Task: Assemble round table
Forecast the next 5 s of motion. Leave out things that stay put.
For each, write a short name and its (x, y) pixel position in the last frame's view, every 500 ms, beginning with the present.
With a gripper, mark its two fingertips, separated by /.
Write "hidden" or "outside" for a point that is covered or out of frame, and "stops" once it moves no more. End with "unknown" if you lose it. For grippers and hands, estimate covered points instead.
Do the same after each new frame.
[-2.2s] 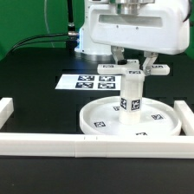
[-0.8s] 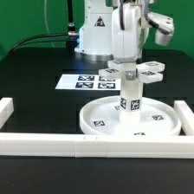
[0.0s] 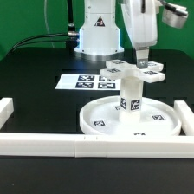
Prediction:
gripper: (139, 58)/(143, 66) (136, 58)/(157, 63) (129, 60)/(161, 61) (129, 61)/(166, 59) (127, 63)/(159, 58) (129, 66)/(151, 59) (130, 67)/(141, 59) (130, 69)/(133, 60) (130, 77)/(134, 67) (129, 79)/(133, 69) (127, 78)/(131, 71)

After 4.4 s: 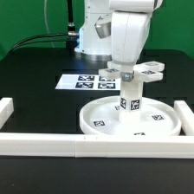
gripper: (129, 79)/(133, 68) (127, 78)/(131, 71) (126, 78)/(132, 71) (121, 76)/(141, 73) (121, 75)/(144, 74) (122, 74)/(145, 76) (126, 73)/(141, 79) (130, 73)/(137, 80) (131, 63)/(143, 70) (128, 63)/(147, 69) (126, 62)/(159, 65)

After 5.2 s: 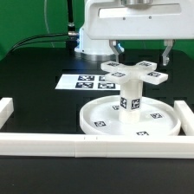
gripper: (125, 63)/(160, 64) (126, 60)/(161, 57) (129, 59)/(159, 54) (131, 63)/(147, 54) (136, 66)/(138, 56) (140, 69)/(132, 58) (135, 76)/(129, 64) (134, 78)/(128, 66) (135, 76)/(130, 64) (135, 79)/(130, 67) (131, 79)/(129, 70)

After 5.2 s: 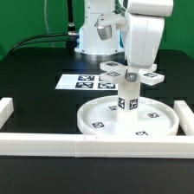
gripper: (131, 79)/(129, 70) (129, 78)/(130, 70) (122, 76)/(138, 72) (122, 74)/(144, 73) (121, 73)/(144, 75) (124, 72)/(144, 77) (128, 72)/(138, 78) (132, 73)/(134, 79) (134, 61)/(139, 69) (129, 63)/(146, 70) (127, 66)/(161, 68)

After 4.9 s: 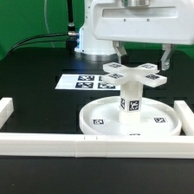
gripper: (128, 65)/(160, 68) (122, 67)/(159, 67) (126, 69)/(157, 63) (126, 71)/(149, 62) (126, 72)/(138, 61) (130, 73)/(130, 62) (135, 75)/(135, 64) (134, 79)/(134, 67) (134, 79)/(134, 67) (135, 79)/(135, 67) (134, 80)/(133, 67)

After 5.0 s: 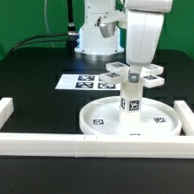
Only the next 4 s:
gripper: (134, 80)/(133, 67) (131, 83)/(131, 70) (130, 82)/(130, 72) (130, 81)/(131, 73) (123, 79)/(138, 73) (122, 76)/(143, 74) (124, 74)/(147, 76) (126, 71)/(146, 77) (117, 52)/(148, 58)

